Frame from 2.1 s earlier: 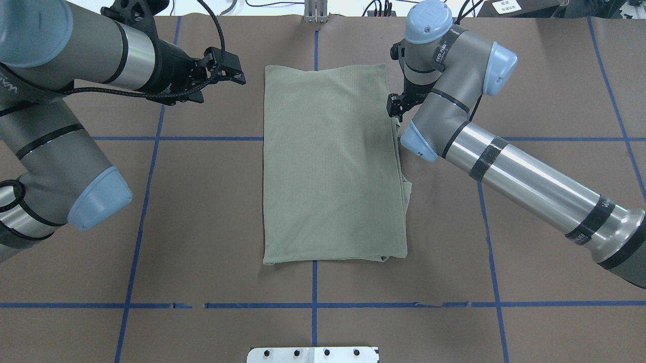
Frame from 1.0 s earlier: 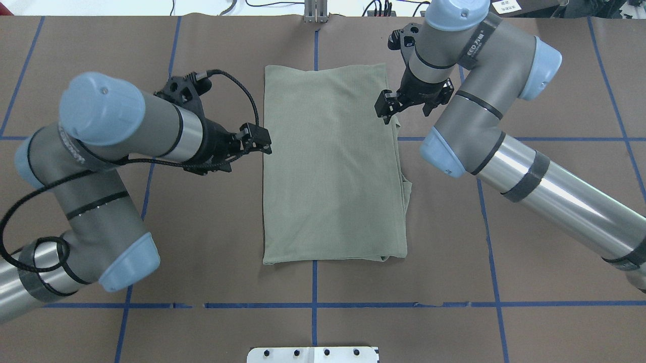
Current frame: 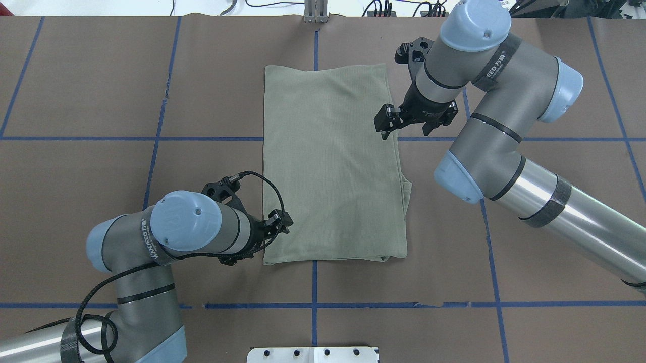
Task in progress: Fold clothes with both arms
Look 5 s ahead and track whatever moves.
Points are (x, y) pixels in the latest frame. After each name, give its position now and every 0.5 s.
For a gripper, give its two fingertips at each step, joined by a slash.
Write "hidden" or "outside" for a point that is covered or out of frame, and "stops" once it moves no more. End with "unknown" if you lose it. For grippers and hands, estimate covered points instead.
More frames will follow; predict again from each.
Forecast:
robot's left gripper: (253, 252)/(285, 231) (257, 261)/(286, 241) (260, 257)/(283, 241) (264, 255)/(282, 242) (266, 256)/(284, 243) (273, 252)/(281, 246) (275, 250)/(276, 249) stops
robot's right gripper: (385, 136)/(423, 132) (385, 137)/(422, 133) (384, 137)/(422, 133) (385, 135)/(423, 131) (386, 134)/(424, 130) (388, 132)/(426, 128) (392, 139)/(430, 136) (374, 171)/(411, 175) (365, 192)/(401, 204) (369, 216)/(406, 232) (373, 233)/(409, 249)

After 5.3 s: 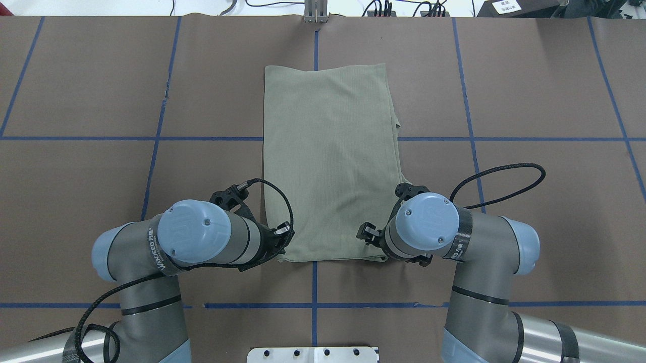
olive green shirt: (333, 164) (333, 164) (333, 164) (333, 164) (333, 165) (333, 166) (333, 167) (333, 169) (333, 180) (331, 209) (327, 217)
robot's left gripper: (281, 250)/(281, 250) (281, 250)/(282, 249) (281, 250)/(282, 249) (281, 250)/(282, 249) (282, 250)/(282, 249) (282, 250)/(283, 249) (282, 250)/(282, 249) (282, 250)/(283, 250) (286, 269)/(287, 268) (288, 319)/(289, 318) (282, 312)/(283, 311)
robot's right gripper: (370, 241)/(406, 256) (369, 241)/(405, 256) (371, 240)/(407, 255) (372, 241)/(408, 256) (372, 242)/(408, 257) (382, 248)/(394, 253) (384, 248)/(387, 249) (379, 244)/(382, 245) (389, 252)/(392, 253) (385, 281)/(388, 282) (380, 278)/(383, 279)

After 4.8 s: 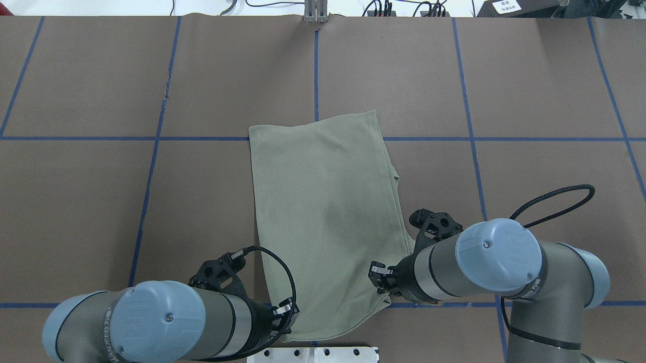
olive green shirt: (328, 226) (326, 205) (326, 188) (326, 180) (325, 174) (323, 170) stops
robot's left gripper: (286, 327)/(287, 326) (272, 272)/(273, 271) (276, 216)/(277, 215) (272, 179)/(273, 178) (275, 150)/(276, 149) (271, 137)/(271, 136) (270, 123)/(273, 119) (218, 90)/(239, 70) (188, 79)/(217, 57) (143, 62)/(176, 44) (136, 59)/(169, 41)
robot's right gripper: (381, 287)/(384, 289) (376, 246)/(379, 248) (364, 192)/(368, 194) (366, 152)/(369, 154) (357, 132)/(360, 134) (355, 123)/(358, 125) (356, 119)/(360, 122) (364, 90)/(387, 106) (350, 86)/(382, 104) (318, 125)/(354, 136) (308, 156)/(346, 158)

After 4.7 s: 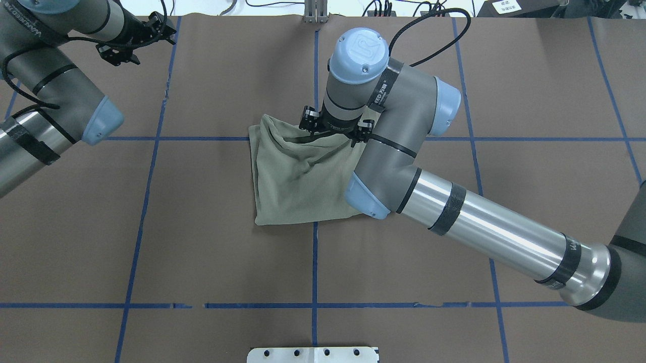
robot's left gripper: (139, 60)/(172, 43) (135, 58)/(168, 40) (132, 57)/(164, 39) (128, 53)/(160, 35) (123, 48)/(156, 29) (121, 48)/(156, 33) (46, 31)/(86, 29) outside/(10, 44) outside outside outside
robot's right gripper: (314, 136)/(351, 144) (306, 160)/(343, 161) (301, 152)/(337, 151) (294, 135)/(329, 133) (285, 111)/(319, 109) (291, 82)/(328, 81) (379, 60)/(418, 60) (509, 57)/(548, 51) (616, 80)/outside outside outside

